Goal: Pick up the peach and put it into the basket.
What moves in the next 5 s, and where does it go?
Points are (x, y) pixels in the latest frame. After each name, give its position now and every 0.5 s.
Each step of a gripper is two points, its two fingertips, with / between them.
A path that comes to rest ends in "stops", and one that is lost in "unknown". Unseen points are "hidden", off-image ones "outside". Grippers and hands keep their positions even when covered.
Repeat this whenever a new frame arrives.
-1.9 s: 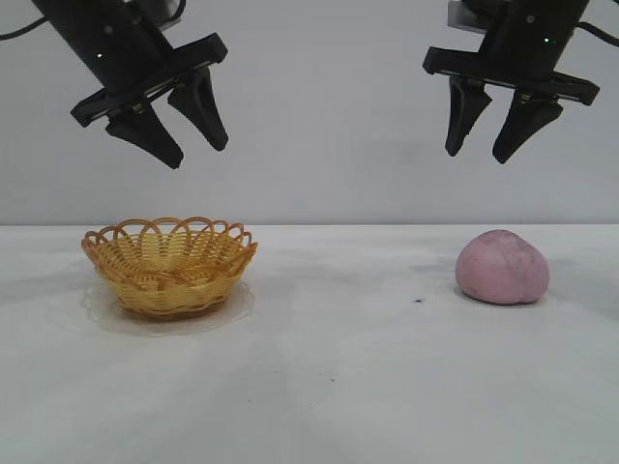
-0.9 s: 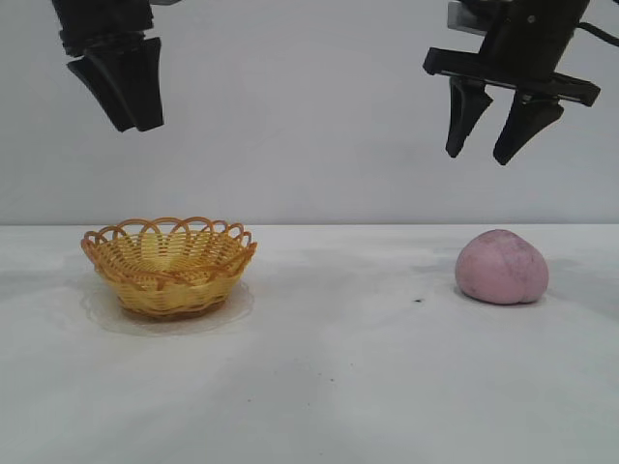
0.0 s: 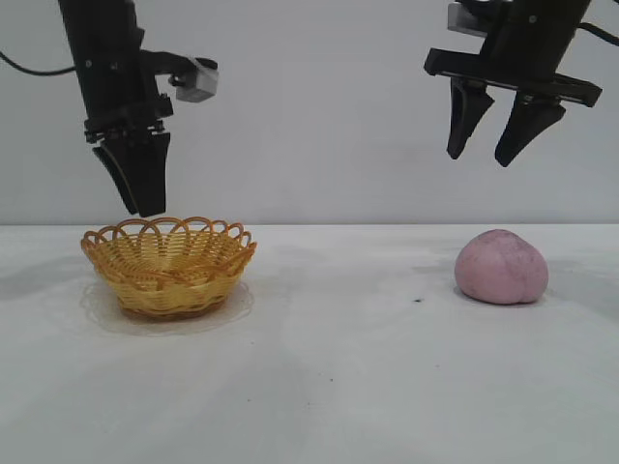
yellow wicker basket: (169, 268) (170, 263) (219, 239) (263, 176) (298, 171) (310, 203) (310, 244) (305, 264) stops
robot's left gripper: (146, 222)/(153, 224) (156, 261)/(160, 263) (171, 242)/(171, 242) (199, 145)/(199, 145) (203, 165)/(203, 165) (232, 239)/(232, 239) (233, 257)/(233, 257) (210, 279)/(259, 247) (117, 206)/(170, 198) outside outside

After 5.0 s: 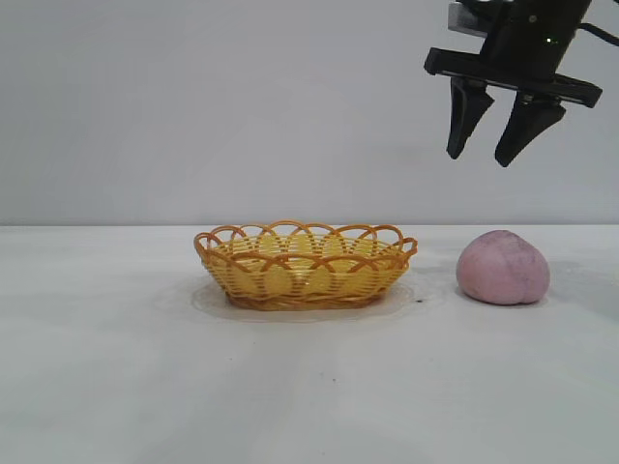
pink peach: (502, 268) (502, 268) (502, 268) (502, 268) (502, 268) (502, 268) (502, 268) (503, 269) (506, 268) (495, 201) (385, 158)
robot's right gripper: (457, 166)/(487, 172) (457, 166)/(488, 172) (462, 169)/(492, 174) (467, 173)/(498, 177) (477, 163)/(509, 167) (508, 147)/(543, 152) (473, 191)/(508, 193) (480, 246)/(513, 245) (500, 267)/(505, 266) (497, 199)/(497, 199) (387, 141)/(387, 141)

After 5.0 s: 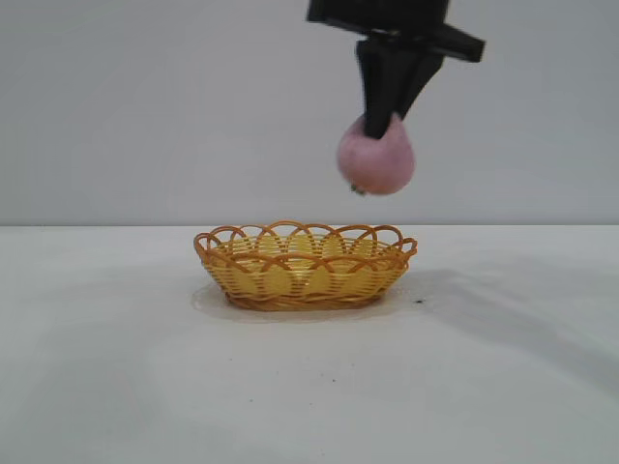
pink peach: (376, 155) (325, 223) (309, 253) stops
robot's right gripper: (377, 145)/(377, 145) (321, 218)/(325, 218) (303, 221)/(332, 222) (366, 166)/(392, 168) (528, 152)/(554, 153) (569, 105)/(597, 107) outside outside stops

